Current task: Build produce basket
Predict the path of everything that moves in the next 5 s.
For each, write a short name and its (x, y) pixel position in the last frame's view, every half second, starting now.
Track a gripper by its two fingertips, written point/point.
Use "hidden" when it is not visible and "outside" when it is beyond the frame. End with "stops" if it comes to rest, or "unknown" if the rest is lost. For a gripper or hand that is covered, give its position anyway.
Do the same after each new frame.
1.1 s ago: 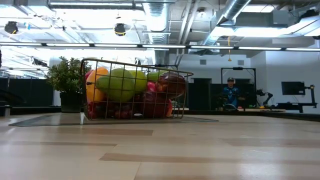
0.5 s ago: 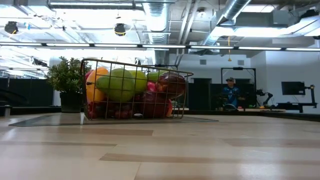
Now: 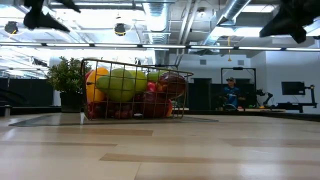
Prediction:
robot's left gripper: (72, 29)/(83, 12) (62, 55)/(70, 35) (55, 62)/(60, 37) (73, 12)/outside (71, 26)/outside (72, 30)/(41, 5) (67, 24)/outside (55, 5)/outside outside outside (64, 17)/outside
robot's right gripper: (258, 32)/(259, 35) (263, 48)/(264, 50) (267, 60)/(268, 62) (269, 61)/(269, 63) (266, 63)/(266, 66) (266, 57)/(266, 59) (276, 62)/(275, 66) outside outside outside (275, 27)/(271, 30)

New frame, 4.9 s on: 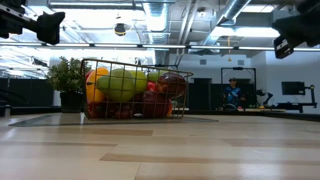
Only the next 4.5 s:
robot's left gripper: (64, 16)/outside (63, 25)/outside stops
robot's right gripper: (276, 21)/(272, 25) (270, 32)/(266, 35) stops

